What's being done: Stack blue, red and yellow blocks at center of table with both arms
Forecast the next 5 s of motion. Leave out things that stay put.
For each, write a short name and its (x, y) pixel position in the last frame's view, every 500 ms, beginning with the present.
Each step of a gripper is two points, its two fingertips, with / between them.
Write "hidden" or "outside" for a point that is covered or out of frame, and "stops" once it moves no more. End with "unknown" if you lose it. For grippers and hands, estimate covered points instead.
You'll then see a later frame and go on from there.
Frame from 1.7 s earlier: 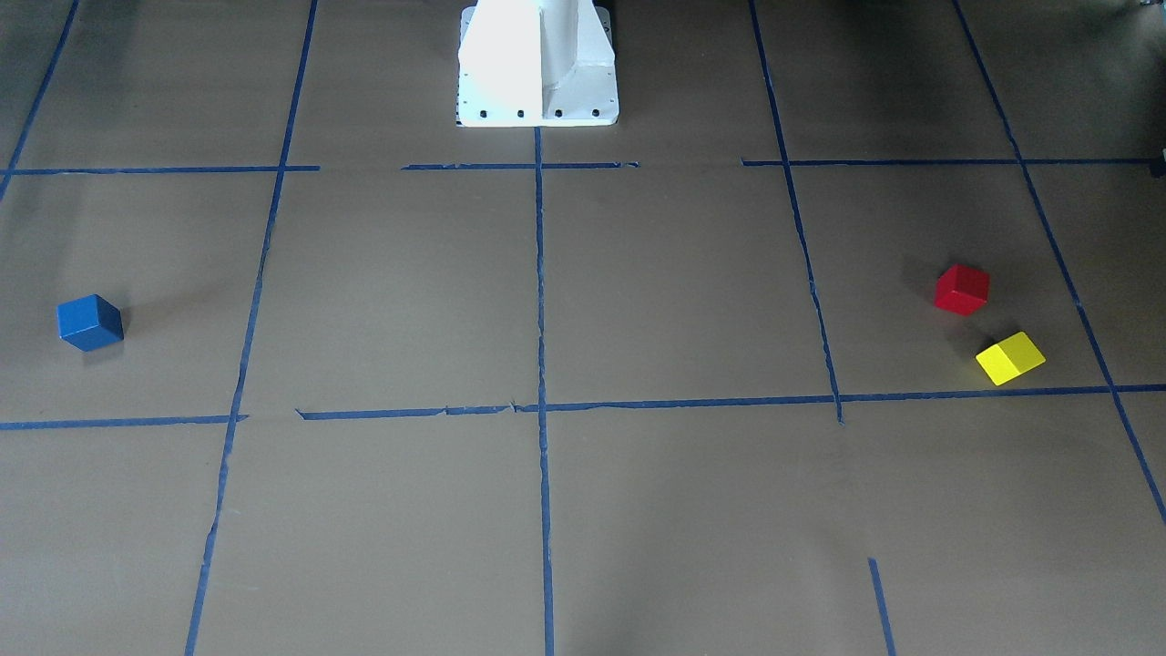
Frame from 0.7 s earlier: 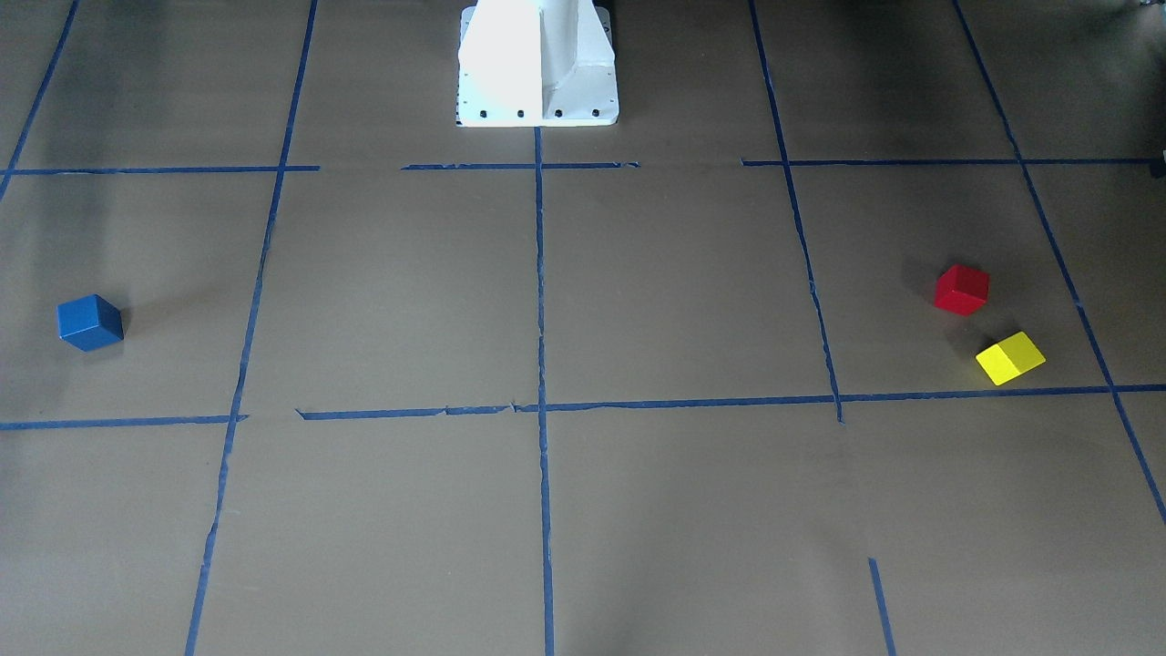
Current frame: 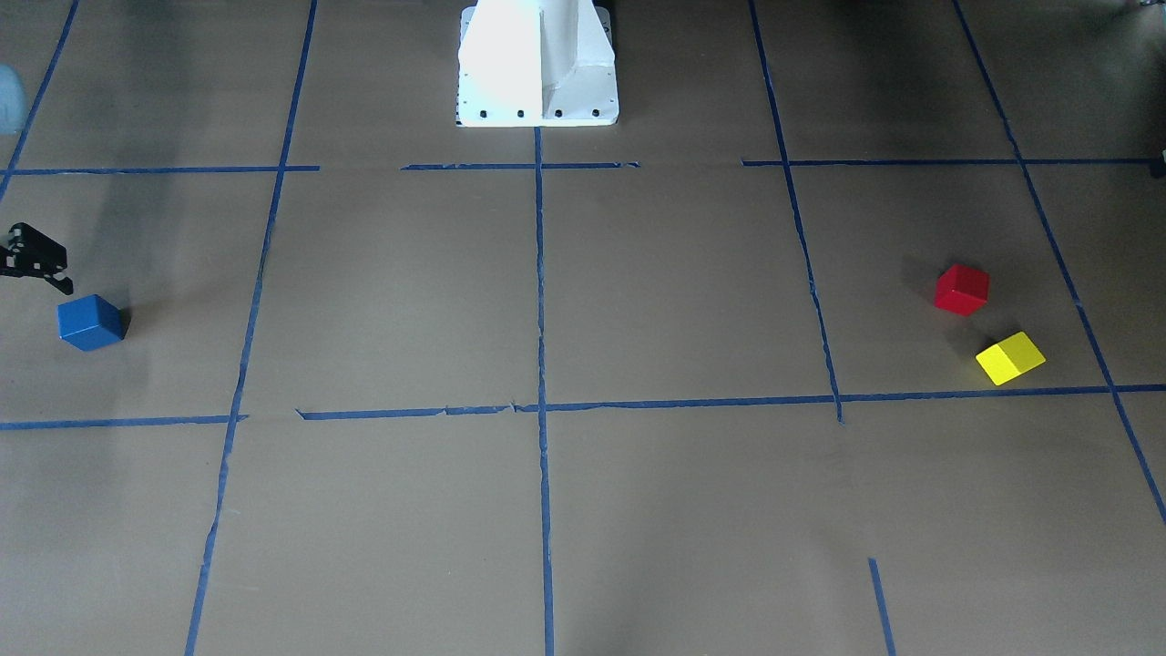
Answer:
blue block: (89, 323) (89, 323) (90, 324) (126, 326) (250, 323) (389, 314) (514, 302) (522, 302) (531, 301) stops
robot's right gripper: (62, 287)/outside (100, 302)/(28, 325) (111, 302)/(43, 324) (117, 315)/(77, 329) (224, 318)/(184, 328) (436, 307)/(397, 309) (533, 299)/(497, 298) (546, 296)/(511, 294) (553, 293)/(514, 290) (578, 291)/(517, 289) (541, 313)/(471, 315)

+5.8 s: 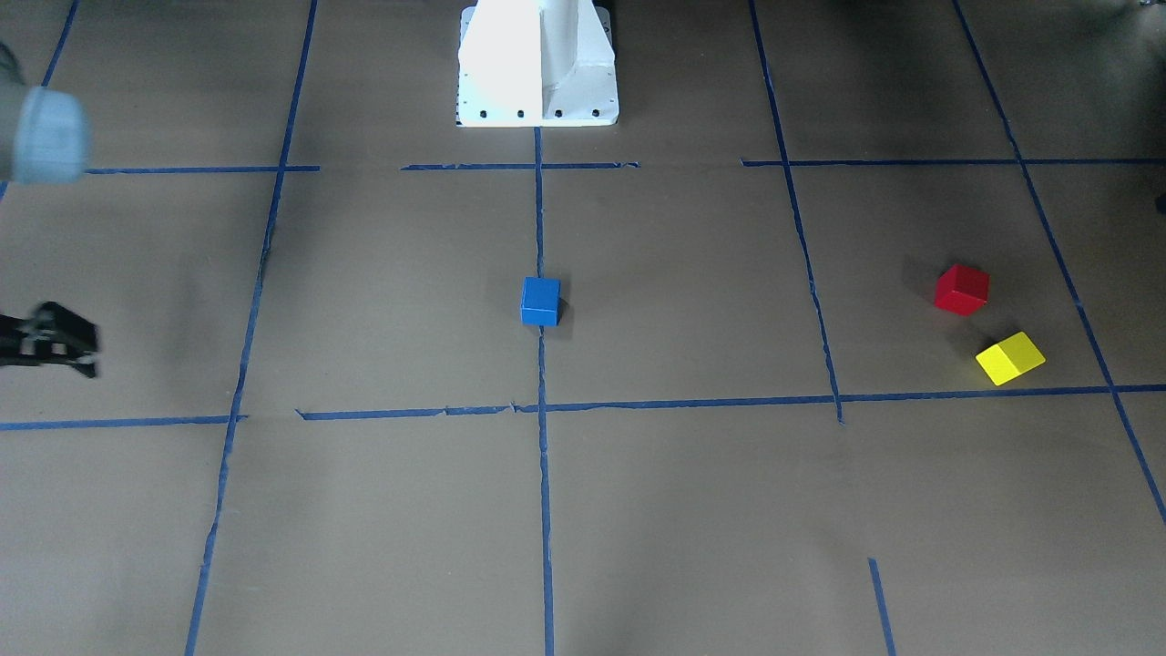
red block: (962, 290) (962, 290) (962, 290) (962, 290) (962, 290) (962, 290) (939, 293) (914, 296) (771, 290) (656, 283) (604, 276)
robot's left gripper: outside/(1156, 208) outside/(1160, 220) (1154, 264)/(1086, 234) (1081, 280)/(1014, 261) (1012, 298)/(952, 281) (986, 296)/(930, 280) (959, 297)/(924, 286) (928, 302)/(893, 292) (784, 306)/(747, 301) (631, 276)/(593, 276) (563, 271)/(524, 270)
robot's right gripper: (100, 365)/(0, 395) outside outside outside outside stops

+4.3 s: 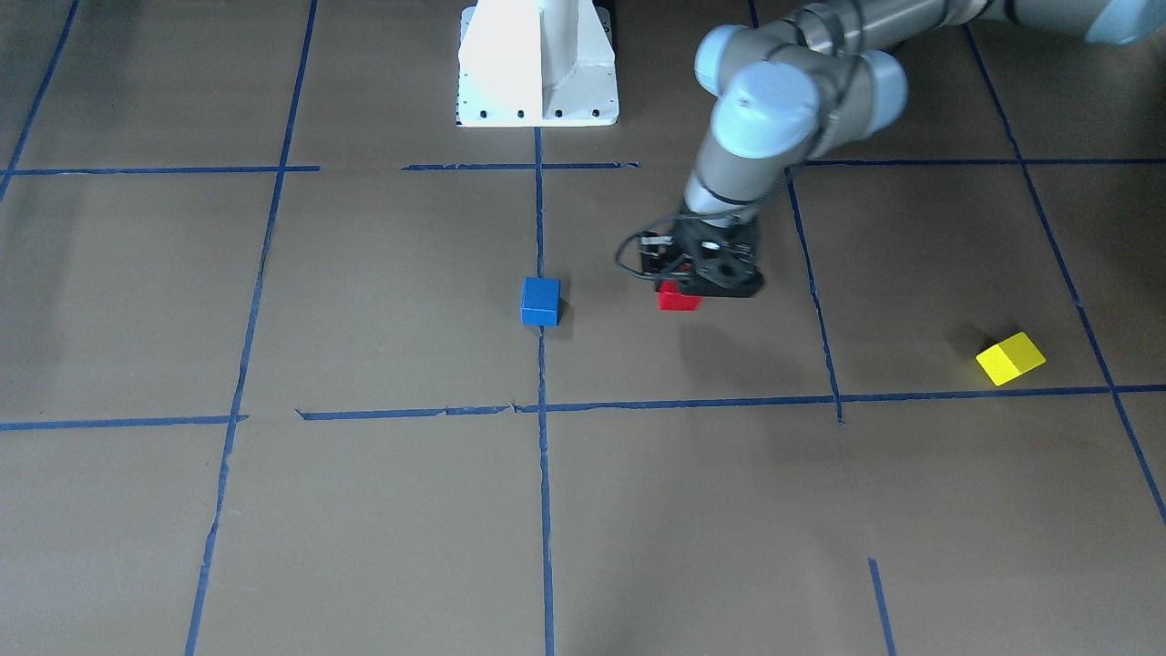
red block: (680, 286) (628, 279) (576, 273) (538, 270) stops
robot's left gripper: (692, 291)/(654, 289) (580, 271)/(541, 271) (555, 272)/(517, 271) (554, 276)/(516, 274) (559, 282)/(520, 280) (559, 283)/(521, 281) (556, 292)/(506, 288) (570, 298)/(502, 291) (665, 284)/(592, 274) (914, 306)/(841, 284) (1056, 277)/(987, 274)

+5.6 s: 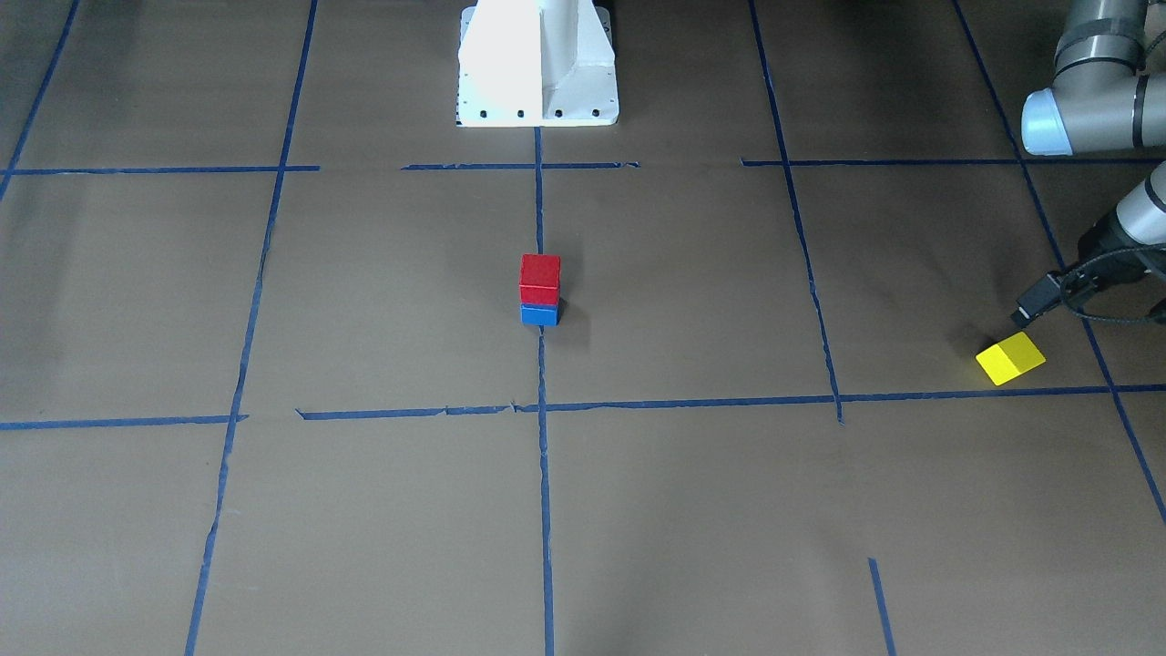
yellow block: (1009, 357) (1009, 357) (1009, 357) (994, 363) (978, 369) (937, 365) (802, 326) (668, 287) (550, 253) (538, 253) (536, 255)
robot's left gripper: (1065, 302)/(1015, 320) (1042, 324)/(993, 342) (1032, 338)/(982, 357) (1020, 344)/(971, 362) (1003, 356)/(971, 366) (934, 366)/(898, 372) (752, 326)/(710, 325) (621, 272)/(578, 269) (568, 254)/(527, 251) (555, 254)/(515, 251) (554, 256)/(514, 253)

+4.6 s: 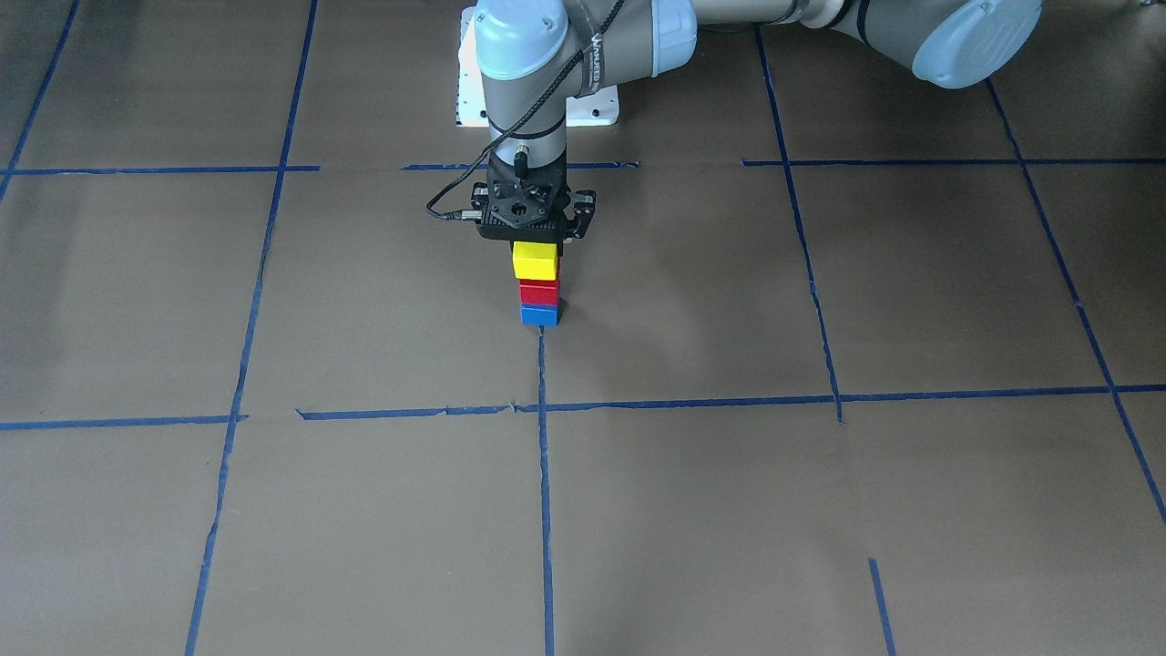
robot's left gripper: (554, 255)/(514, 252) (554, 257)/(514, 254) (564, 259)/(509, 256) (586, 259)/(511, 254) (739, 270)/(664, 257) (1051, 289)/(972, 267) outside/(1163, 228) outside stops

